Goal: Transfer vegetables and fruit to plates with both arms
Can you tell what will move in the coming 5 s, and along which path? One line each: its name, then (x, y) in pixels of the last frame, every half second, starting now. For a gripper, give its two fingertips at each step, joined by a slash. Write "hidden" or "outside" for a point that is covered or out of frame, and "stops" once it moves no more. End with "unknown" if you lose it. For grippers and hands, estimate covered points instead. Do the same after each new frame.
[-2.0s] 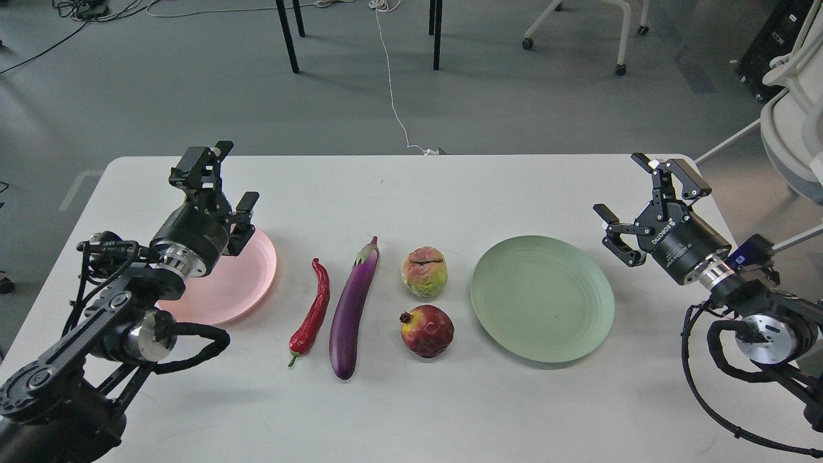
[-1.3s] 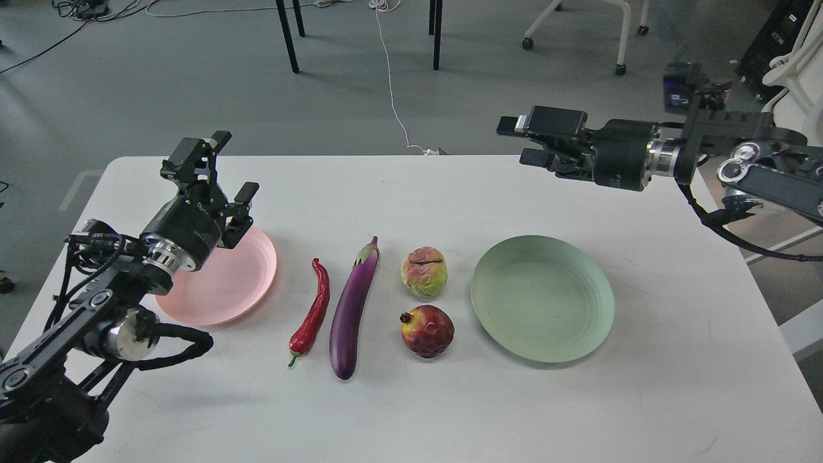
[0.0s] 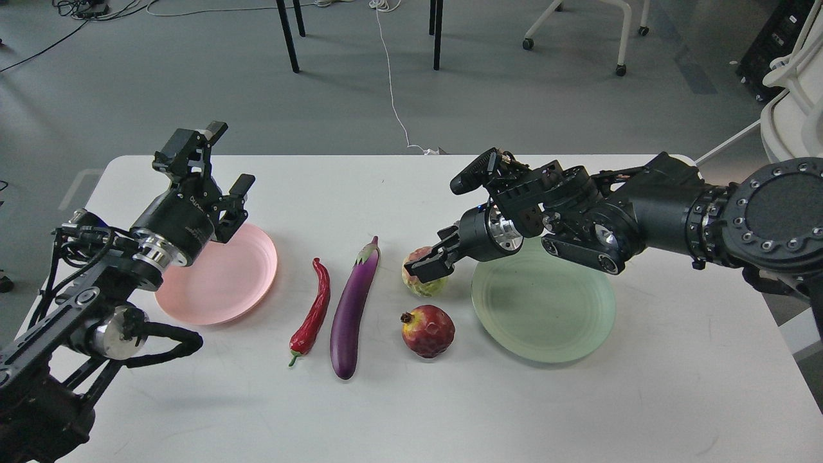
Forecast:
green-pink peach: (424, 273) (424, 273) (422, 266) (524, 228) (551, 245) (554, 254) (557, 261) stops
red pomegranate: (427, 331) (427, 331) (427, 331) (427, 331) (427, 331) (427, 331) (427, 331) (417, 338) (488, 266) (529, 289) (517, 312)
robot's left gripper: (226, 127)/(255, 176) (227, 129)/(256, 177) (226, 128)/(255, 177) (227, 129)/(255, 177) (230, 127)/(258, 176) (230, 126)/(258, 175) (228, 124)/(257, 174) (226, 124)/(255, 174) (226, 124)/(255, 173) (232, 124)/(260, 173) (268, 137)/(278, 182)
robot's right gripper: (410, 270)/(441, 241) (416, 278)/(445, 251) (418, 271)/(430, 260) (512, 234)/(527, 218) (538, 259)/(567, 230) (446, 293)/(473, 259) (417, 344)/(440, 308) (420, 348)/(431, 330) (473, 276)/(485, 259) (537, 275)/(566, 243) (588, 133)/(593, 177)

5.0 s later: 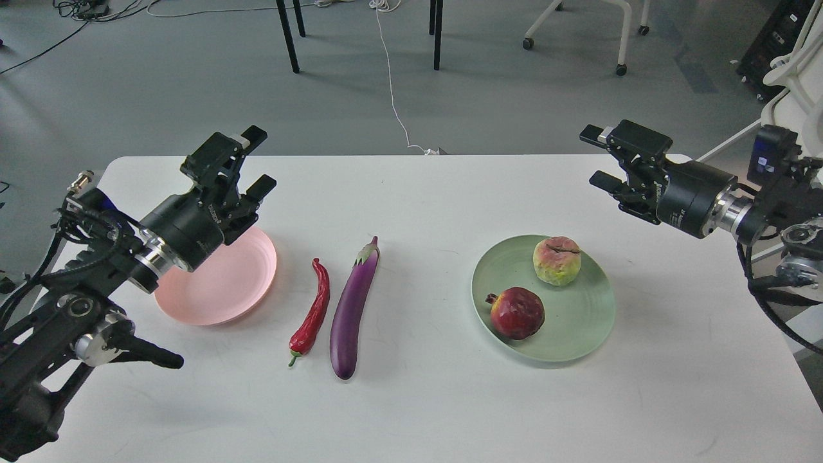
red pomegranate: (517, 313) (538, 305) stops
purple eggplant: (351, 309) (351, 309) (351, 309) (351, 309) (346, 302) (258, 237) (187, 268) stops
red chili pepper: (312, 313) (312, 313) (312, 313) (312, 313) (300, 306) stops
robot's left gripper: (272, 140)/(280, 184) (408, 263)/(369, 246) (385, 273)/(351, 246) (370, 296)/(342, 277) (365, 288)/(359, 285) (271, 224)/(262, 221) (215, 252)/(174, 245) (309, 231)/(272, 212) (336, 304)/(303, 279) (326, 307)/(299, 288) (315, 307)/(311, 304)
robot's right gripper: (592, 133)/(595, 178) (684, 146)/(645, 195) (686, 146)/(646, 195) (691, 147)/(651, 195) (691, 150)/(652, 198) (686, 153)/(647, 201) (685, 154)/(646, 202) (684, 156)/(646, 204) (685, 167)/(647, 214) stops

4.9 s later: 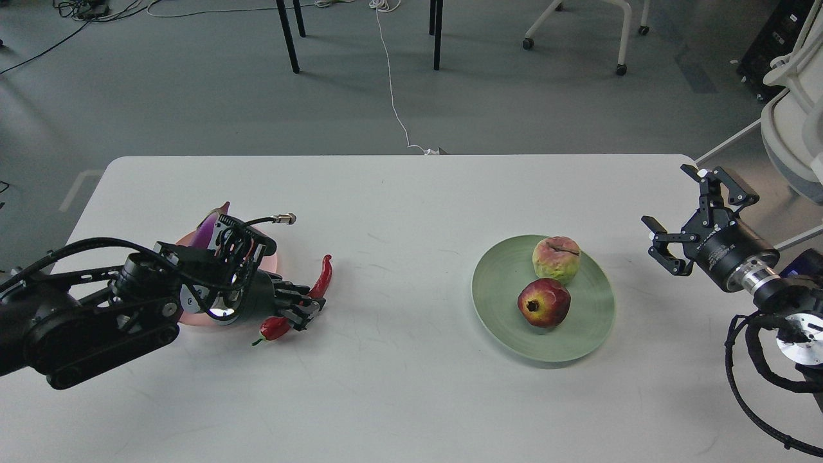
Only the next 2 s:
red chili pepper: (301, 304) (305, 300) (238, 260) (240, 275) (240, 275)
robot's left gripper: (317, 308)/(309, 303) (316, 299)/(313, 297) (265, 260)/(228, 248) (300, 153)/(272, 176) (221, 96)/(255, 148)
robot's right gripper: (684, 167)/(647, 215) (684, 167)/(647, 214) (676, 167)/(639, 215) (681, 119)/(641, 170) (644, 96)/(603, 148)

